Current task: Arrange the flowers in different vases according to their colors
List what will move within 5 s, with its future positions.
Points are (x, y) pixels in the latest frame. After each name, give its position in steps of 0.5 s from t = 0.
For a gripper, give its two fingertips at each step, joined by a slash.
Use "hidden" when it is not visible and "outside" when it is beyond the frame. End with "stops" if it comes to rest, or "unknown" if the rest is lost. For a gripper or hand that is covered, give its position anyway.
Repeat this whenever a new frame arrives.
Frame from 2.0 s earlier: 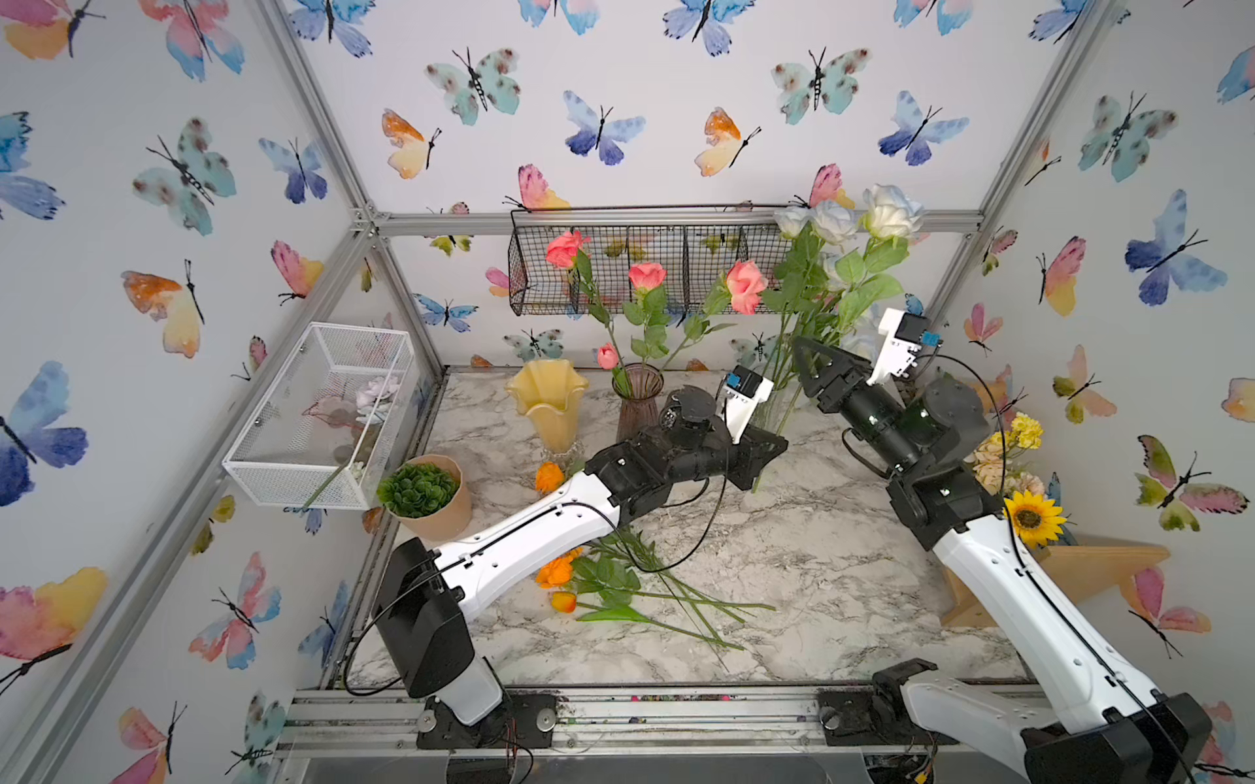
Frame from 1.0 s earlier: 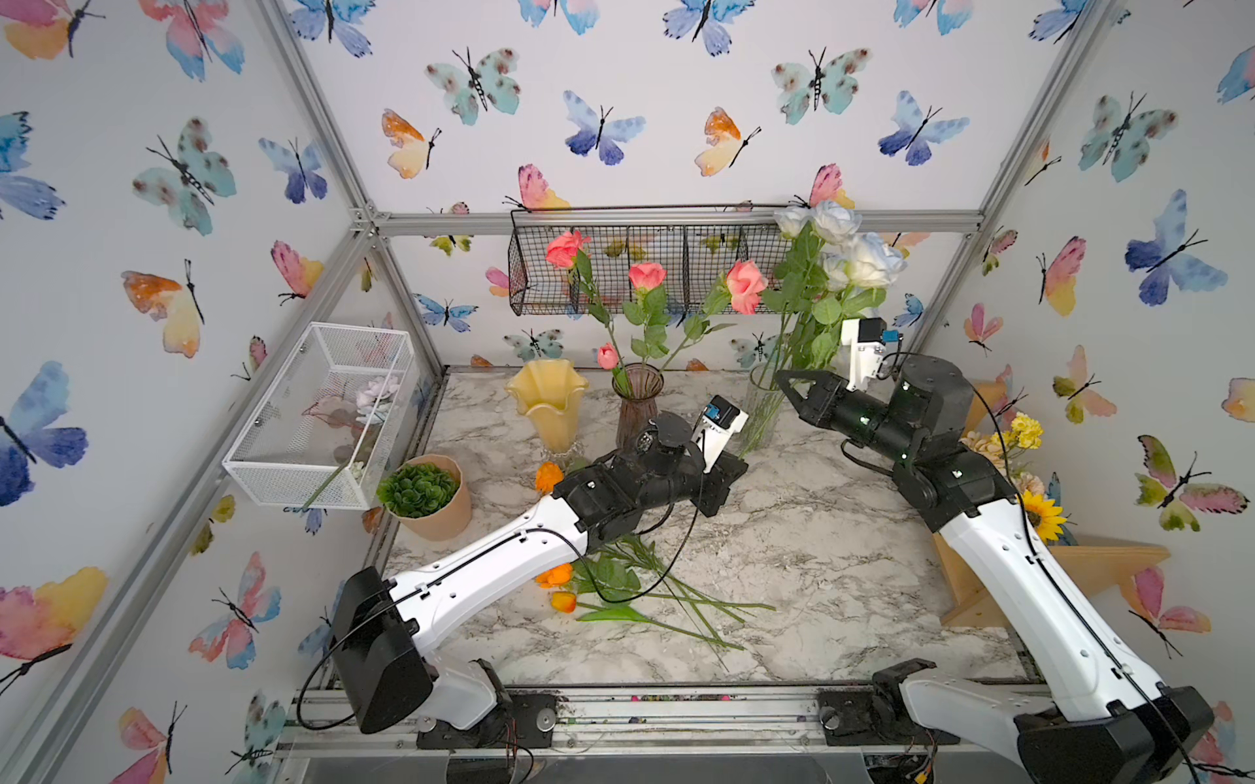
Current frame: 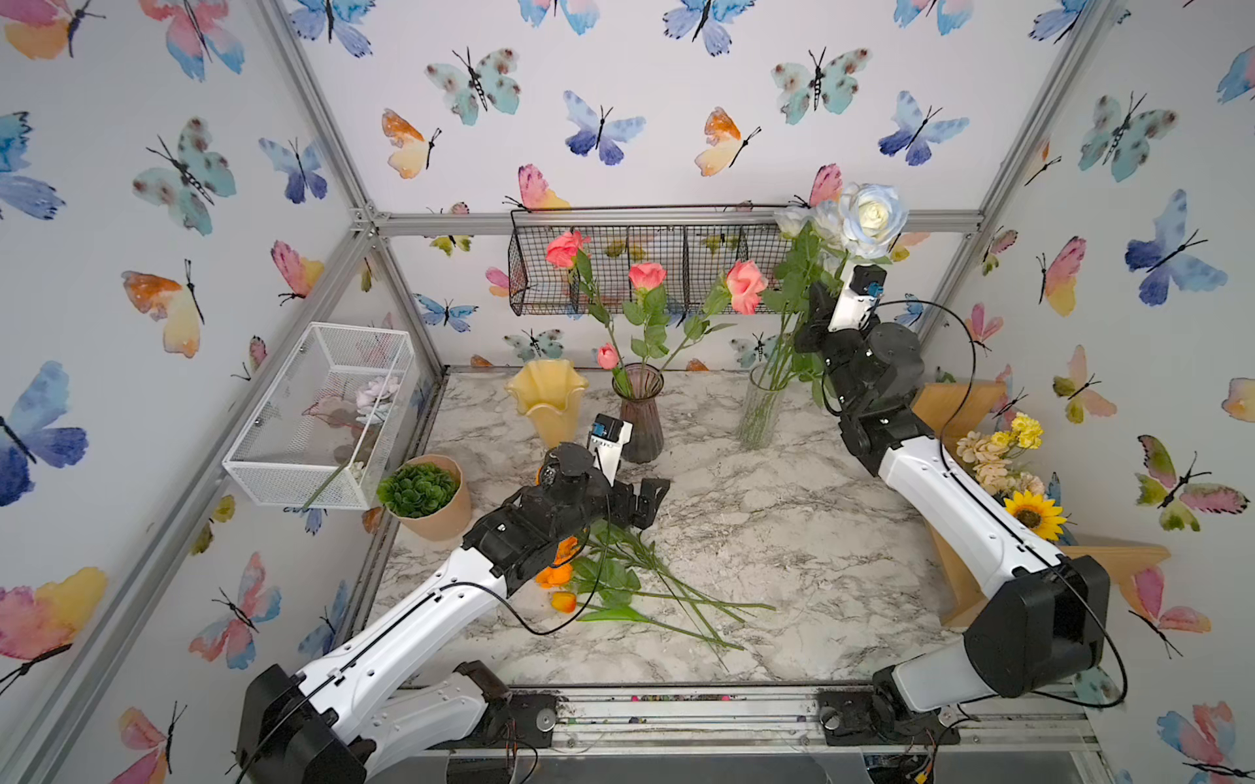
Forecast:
pale blue rose: (843, 278) (818, 285) (796, 311) (805, 331) (820, 358) (824, 366) stops
orange marigold: (635, 541) (635, 541) (635, 541) (635, 541) (635, 541) (635, 541) (635, 540) (634, 536) (634, 533) (634, 523) (635, 504)
robot's left gripper: (623, 465)/(670, 482) (619, 468)/(665, 484) (617, 467)/(664, 483) (621, 464)/(667, 480) (569, 482)/(622, 480) (515, 517)/(566, 498) (510, 550)/(557, 525) (512, 551)/(559, 526) (515, 549)/(562, 526) (515, 548)/(563, 525) (515, 529)/(565, 510)
robot's right gripper: (811, 284)/(814, 284) (795, 289)/(799, 289) (772, 295)/(821, 293) (796, 282)/(848, 285) (715, 352)/(750, 347) (657, 514)/(682, 505) (638, 552)/(658, 544) (629, 550)/(641, 545) (624, 545)/(640, 539) (633, 545)/(641, 541) (642, 522)/(644, 521)

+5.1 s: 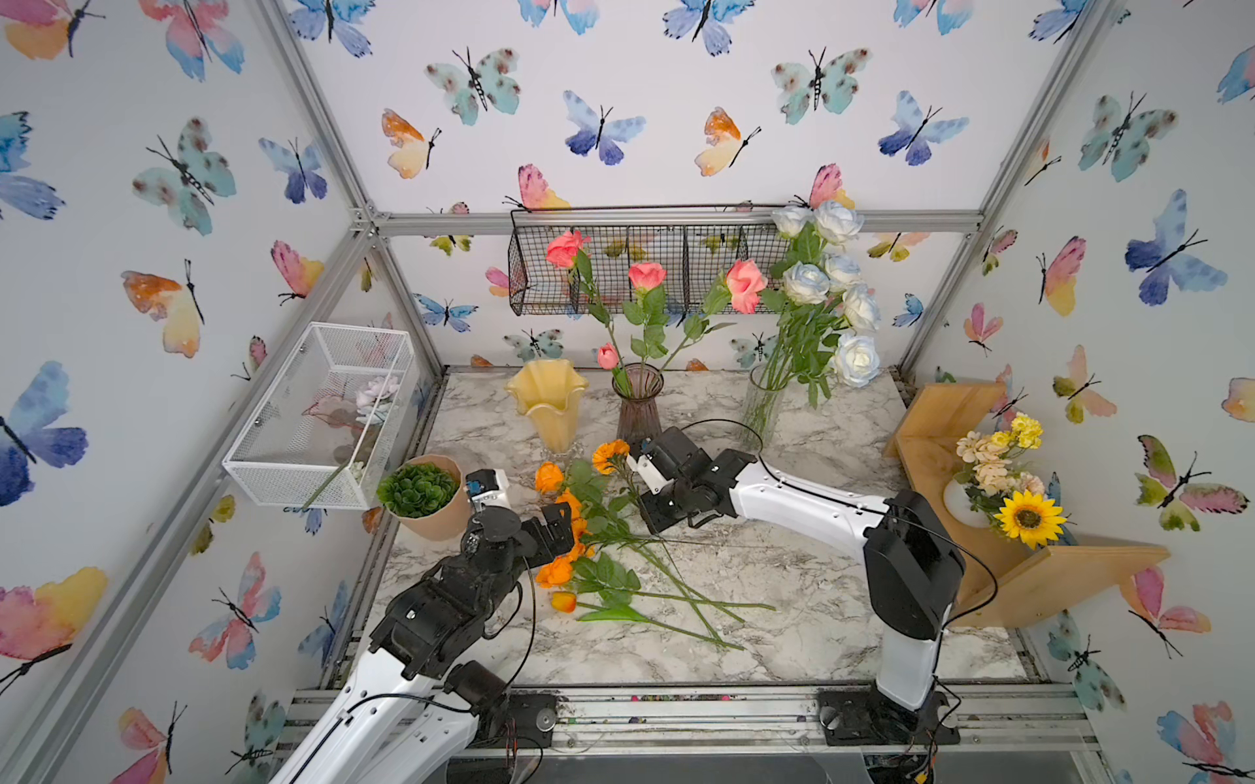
orange marigold: (635, 502) (649, 457) (647, 437) (634, 463) (625, 480) (625, 480) (625, 480) (626, 480) (630, 475) (621, 443) (556, 367)
robot's left gripper: (515, 524)/(566, 507) (529, 509)/(581, 503) (578, 540)/(615, 524) (593, 512)/(627, 498) (612, 488)/(634, 480) (621, 467)/(632, 463) (609, 484)/(632, 475) (615, 486)/(630, 480) (628, 475)/(628, 475) (629, 437)/(629, 437) (561, 373)/(562, 373)
robot's right gripper: (643, 517)/(645, 516) (650, 480)/(652, 479) (645, 463)/(647, 462) (640, 493)/(643, 491) (633, 504)/(635, 503) (633, 506)/(635, 504) (635, 507)/(637, 505) (634, 505)/(636, 504) (634, 507)/(638, 502) (633, 500)/(670, 466) (665, 461)/(709, 430)

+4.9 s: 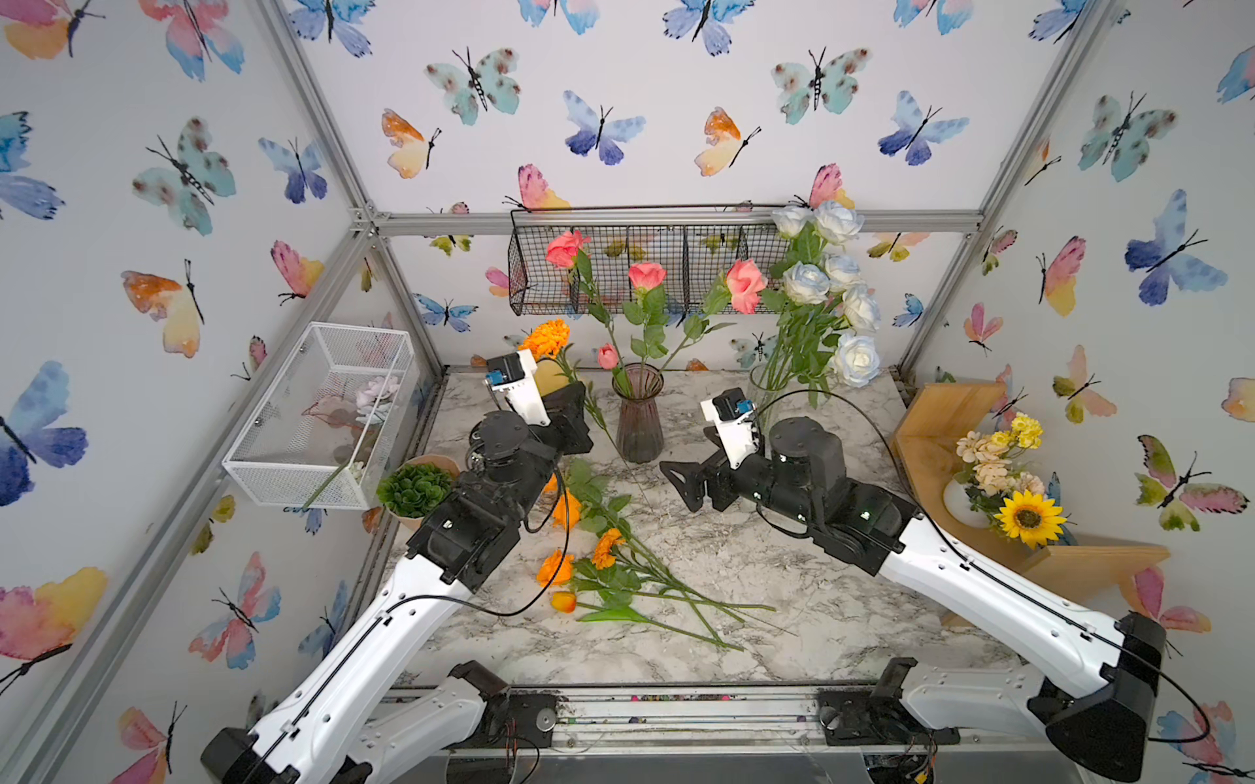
orange marigold: (569, 380) (484, 286) (502, 289) (515, 325) stops
orange marigold: (649, 572) (649, 572) (649, 572) (649, 572) (649, 572) (649, 572) (649, 572) (649, 572) (649, 572) (647, 567) (644, 531)
robot's left gripper: (578, 384)/(578, 384) (478, 278)/(478, 278) (495, 280)/(495, 280) (489, 322)/(526, 312) (481, 332)/(532, 314) (465, 382)/(518, 361) (459, 469)/(516, 454) (461, 503)/(517, 490) stops
robot's right gripper: (662, 464)/(705, 433) (667, 467)/(711, 437) (665, 471)/(708, 442) (664, 469)/(706, 443) (661, 470)/(702, 445) (664, 528)/(678, 519) (657, 574)/(669, 561) (643, 574)/(655, 562) (633, 579)/(646, 564) (637, 570)/(640, 566) (634, 536)/(635, 534)

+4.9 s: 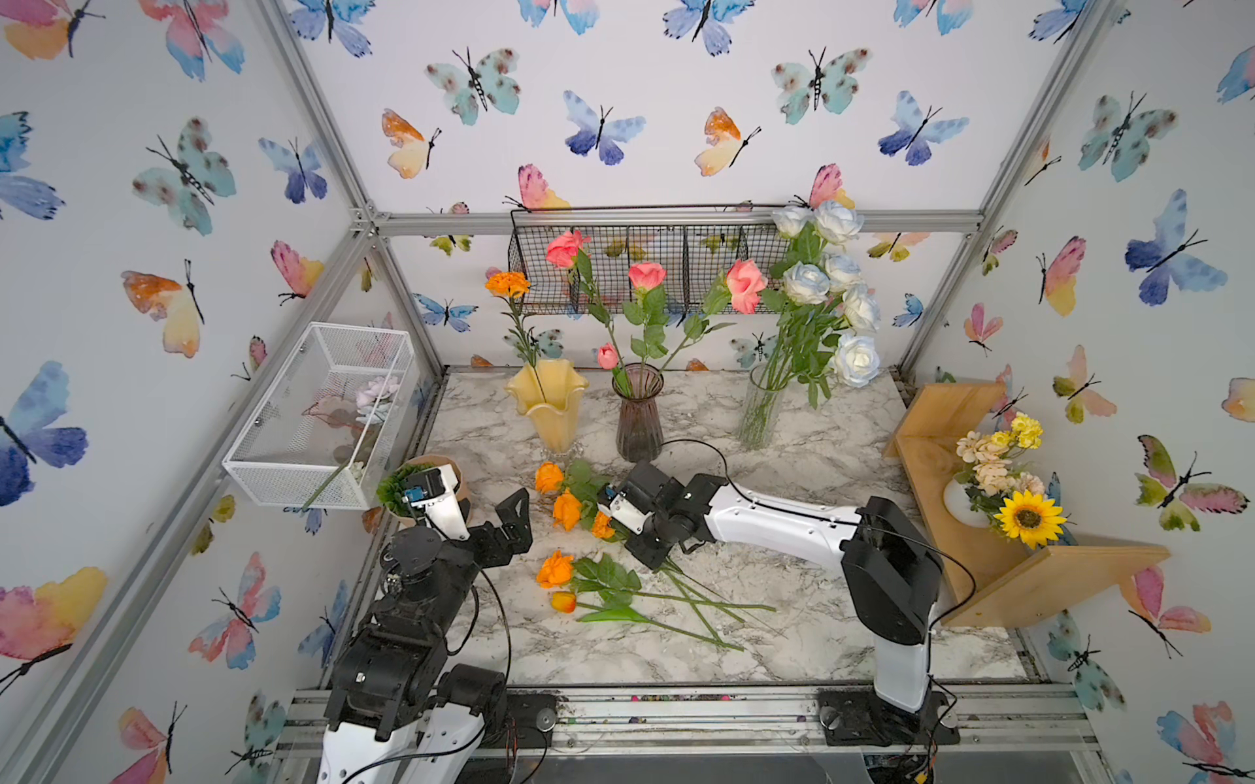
orange marigold: (643, 551) (645, 451) (618, 387) (591, 323) (563, 306) (549, 352) (546, 372) (554, 378) (563, 384) (564, 394) (567, 395)
robot's right gripper: (637, 547)/(638, 545) (633, 454)/(635, 452) (598, 335)/(600, 333) (566, 244)/(569, 242) (548, 303)/(550, 301) (516, 361)/(553, 330) (514, 382)/(553, 345) (522, 390)/(565, 349) (584, 383)/(633, 343) (646, 513)/(664, 498) (646, 542)/(656, 535)

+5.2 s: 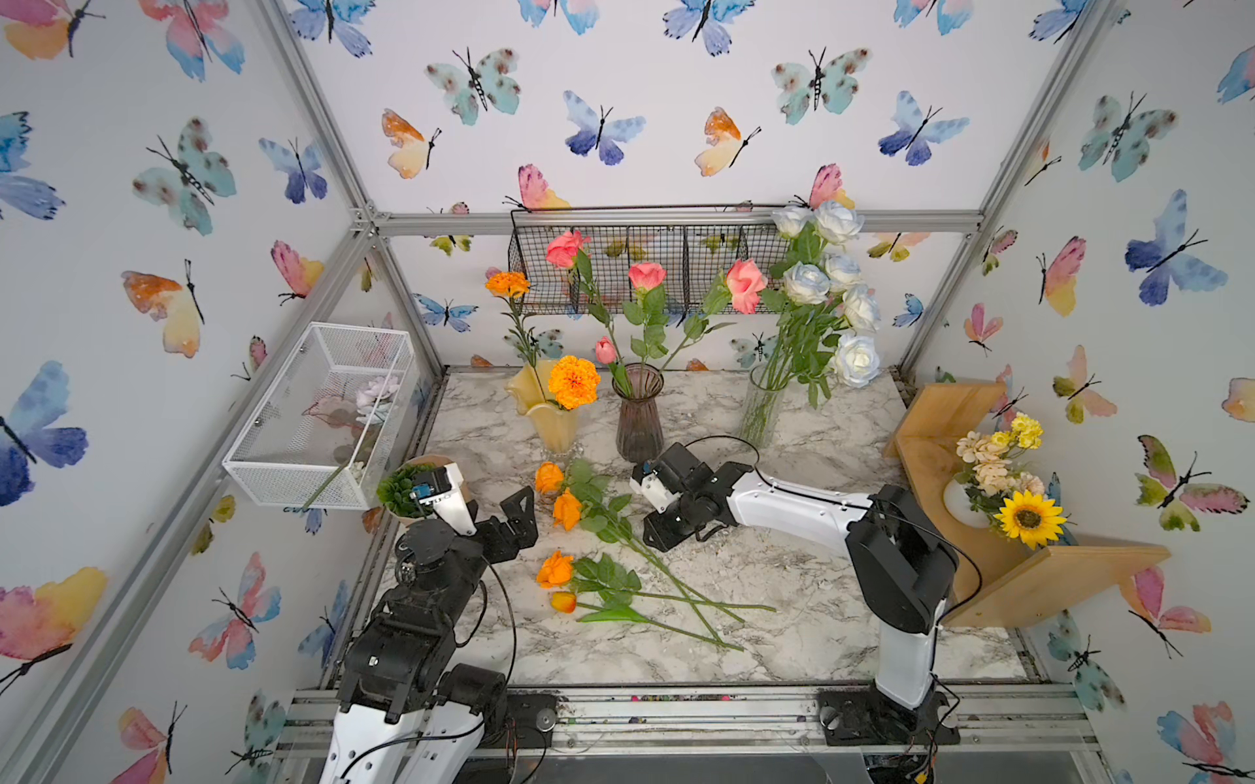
open orange rose: (606, 515) (606, 515) (607, 515) (604, 511) (593, 483) (573, 468) (558, 457) (552, 458) (553, 457) (497, 416) (405, 354)
robot's left gripper: (474, 505)/(527, 490) (474, 504)/(527, 489) (474, 504)/(527, 489) (474, 504)/(527, 489) (475, 504)/(527, 489) (533, 528)/(566, 505) (562, 478)/(575, 465) (567, 470)/(577, 461) (575, 464)/(575, 464) (540, 427)/(542, 427) (435, 377)/(438, 377)
robot's right gripper: (644, 543)/(656, 536) (643, 552)/(652, 546) (641, 549)/(646, 545) (640, 544)/(641, 542) (635, 513)/(636, 512) (628, 504)/(629, 502) (618, 499)/(619, 497) (615, 504)/(616, 502) (614, 509)/(615, 506) (618, 503)/(644, 453) (649, 476)/(687, 430)

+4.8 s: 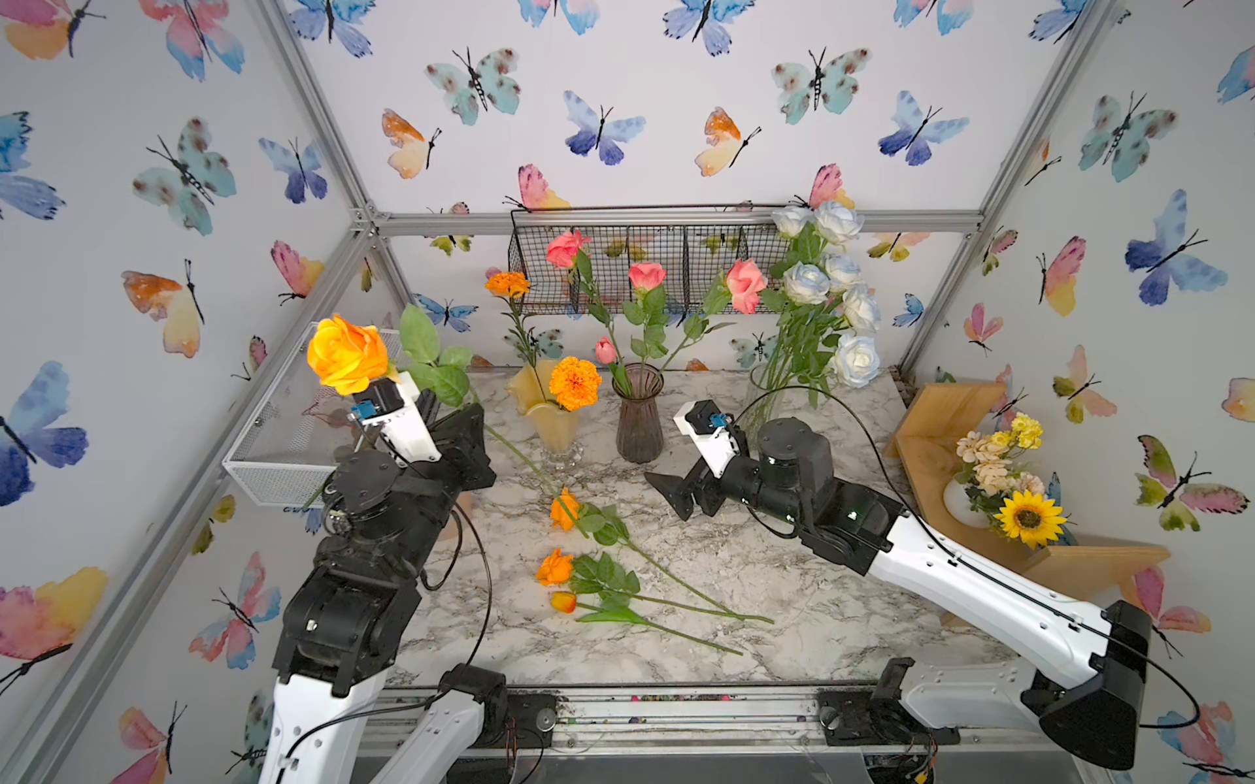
open orange rose: (426, 388) (365, 287) (417, 236) (459, 269) (464, 312) (467, 318) (464, 321) (448, 334) (439, 341) stops
robot's left gripper: (474, 406)/(477, 405) (403, 303)/(407, 302) (463, 231)/(466, 230) (487, 294)/(489, 294) (472, 328)/(503, 316) (467, 330)/(514, 310) (451, 340)/(501, 319) (451, 394)/(501, 374) (482, 445)/(530, 429) (502, 490)/(546, 475) (509, 510)/(552, 494)
robot's right gripper: (645, 476)/(682, 429) (652, 473)/(692, 428) (658, 472)/(699, 427) (659, 472)/(701, 427) (654, 475)/(695, 431) (654, 475)/(695, 431) (648, 486)/(686, 447) (646, 532)/(664, 514) (644, 561)/(661, 544) stops

